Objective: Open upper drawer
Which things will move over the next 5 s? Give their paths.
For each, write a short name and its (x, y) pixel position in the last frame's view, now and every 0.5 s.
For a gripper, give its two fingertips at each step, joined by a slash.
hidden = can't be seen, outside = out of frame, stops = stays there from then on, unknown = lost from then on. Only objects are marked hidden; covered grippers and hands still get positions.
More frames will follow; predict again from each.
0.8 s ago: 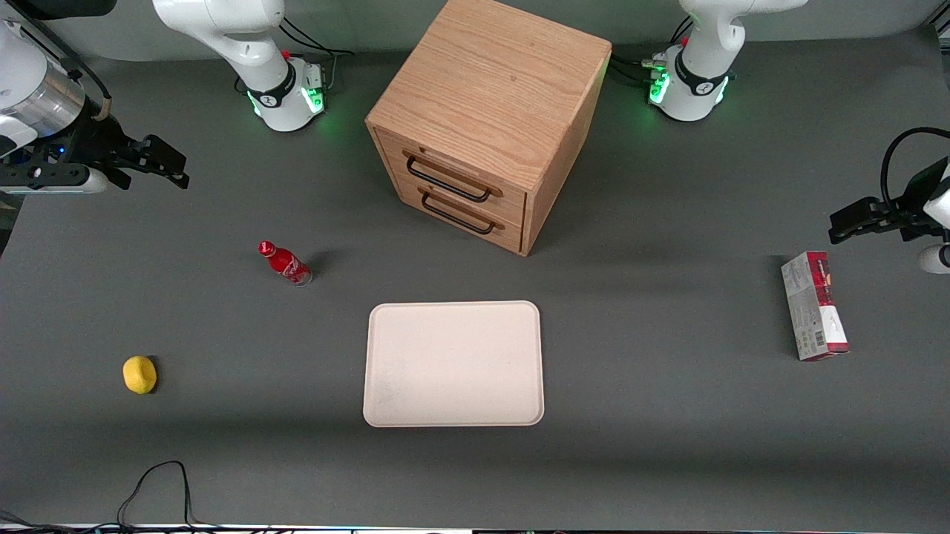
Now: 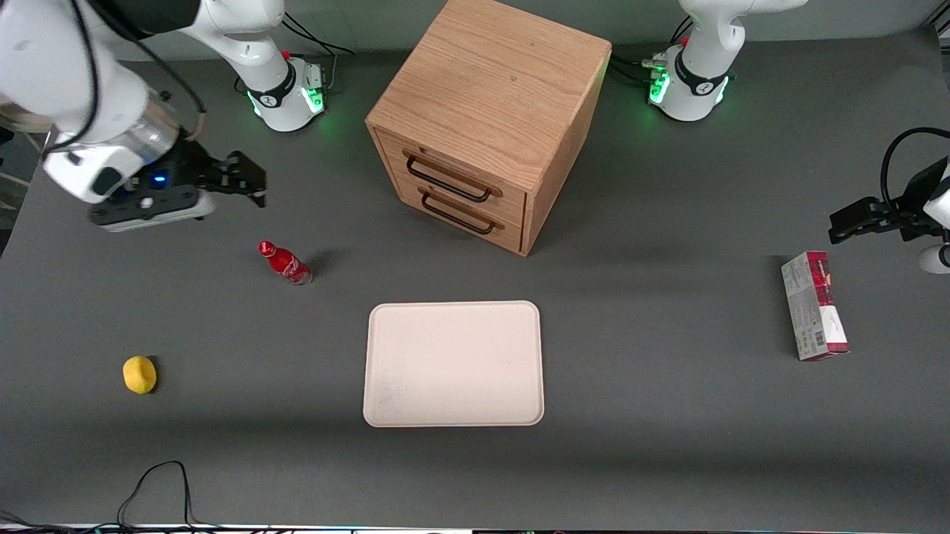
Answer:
wooden upper drawer with black handle: (484, 123) (484, 123) (484, 123) (484, 123) (484, 123) (484, 123) (484, 123) (465, 155) (447, 185) (431, 213) (417, 237)
gripper: (205, 215)/(262, 203) (334, 180)/(383, 149) (390, 179)/(423, 137) (410, 210)/(432, 166) (422, 217)/(442, 174) (427, 223)/(447, 181) (426, 230)/(445, 188) (403, 267)/(422, 226) (377, 305)/(401, 264) (351, 330)/(380, 290) (315, 357)/(350, 317)

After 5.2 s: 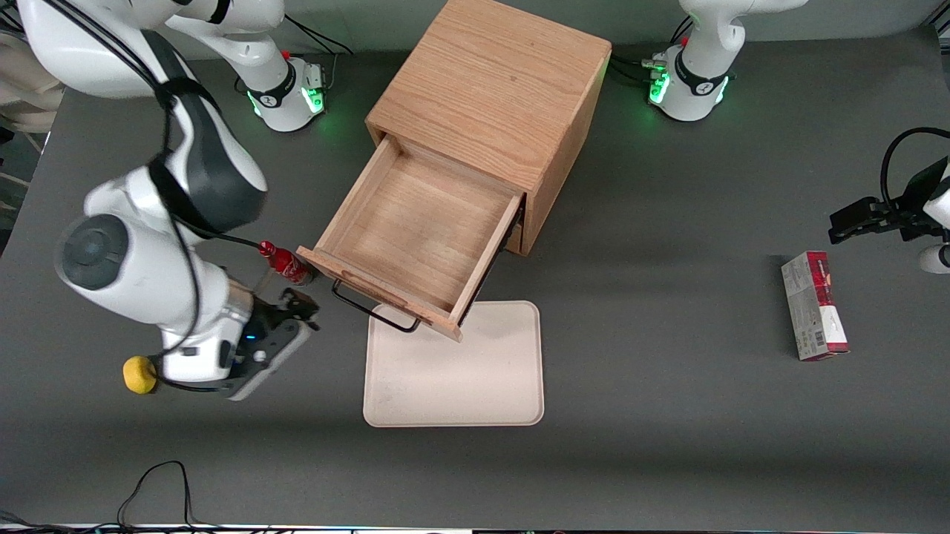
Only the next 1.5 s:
gripper: (273, 368)/(315, 328) (144, 282)/(200, 263) (117, 199)/(172, 194) (117, 195)/(171, 192)

